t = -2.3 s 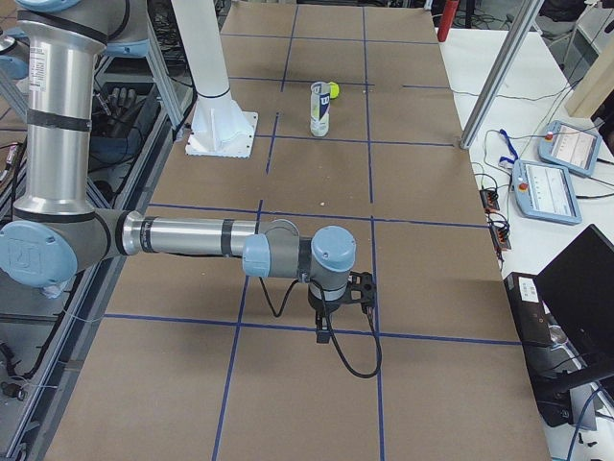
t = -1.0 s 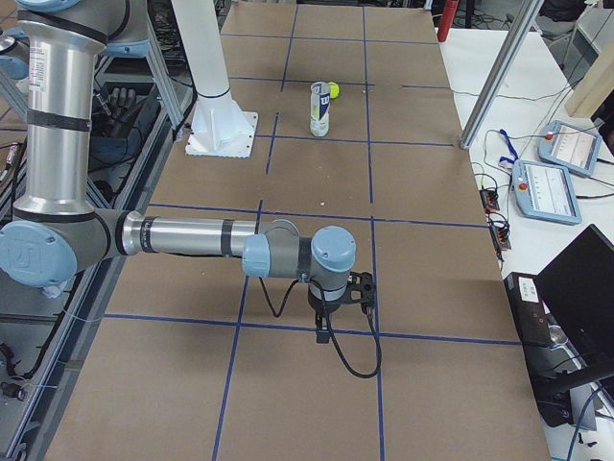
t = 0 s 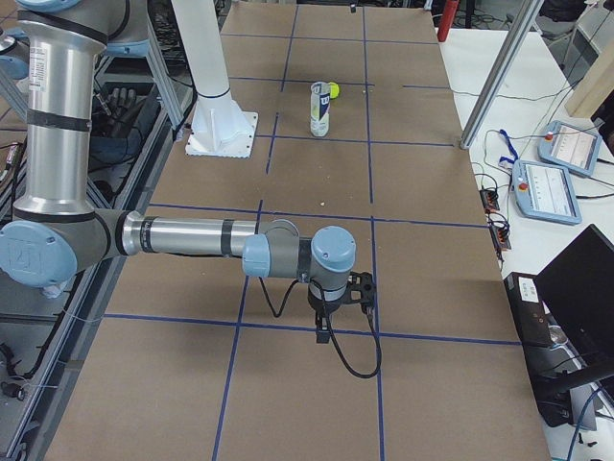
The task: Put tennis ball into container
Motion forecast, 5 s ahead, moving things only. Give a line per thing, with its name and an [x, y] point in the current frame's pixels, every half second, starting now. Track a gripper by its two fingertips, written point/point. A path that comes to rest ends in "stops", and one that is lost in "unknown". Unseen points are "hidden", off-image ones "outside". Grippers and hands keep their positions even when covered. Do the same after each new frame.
yellow tennis ball: [332, 90] [332, 90] [332, 90] [332, 90] [332, 90] [332, 86] [332, 77] [330, 75] [327, 73] [325, 70] [322, 80]
right gripper: [353, 12]/[352, 6] [348, 43]/[346, 35] [343, 73]/[339, 65] [338, 85]/[335, 76] [335, 91]/[331, 83] [333, 89]/[329, 81] [334, 81]/[330, 73] [332, 79]/[327, 71] [330, 77]/[325, 69] [328, 75]/[322, 66] [327, 77]/[319, 67]

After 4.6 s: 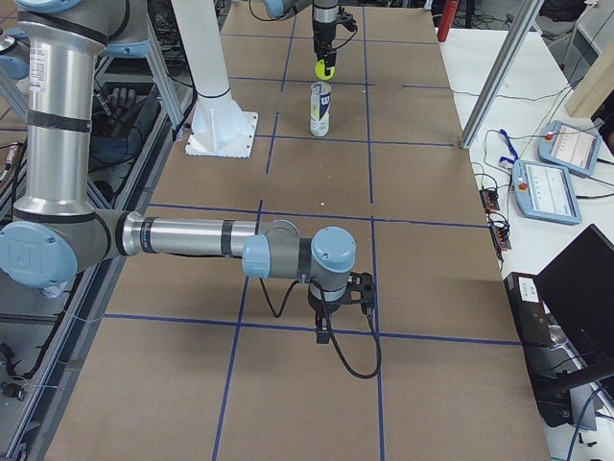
yellow tennis ball: [324, 70] [322, 81] [320, 91] stops
right gripper: [328, 75]/[321, 66] [327, 77]/[319, 67] [327, 77]/[318, 66] [340, 57]/[334, 46] [353, 36]/[351, 26] [360, 18]/[359, 10] [362, 10]/[361, 2] outside outside outside outside

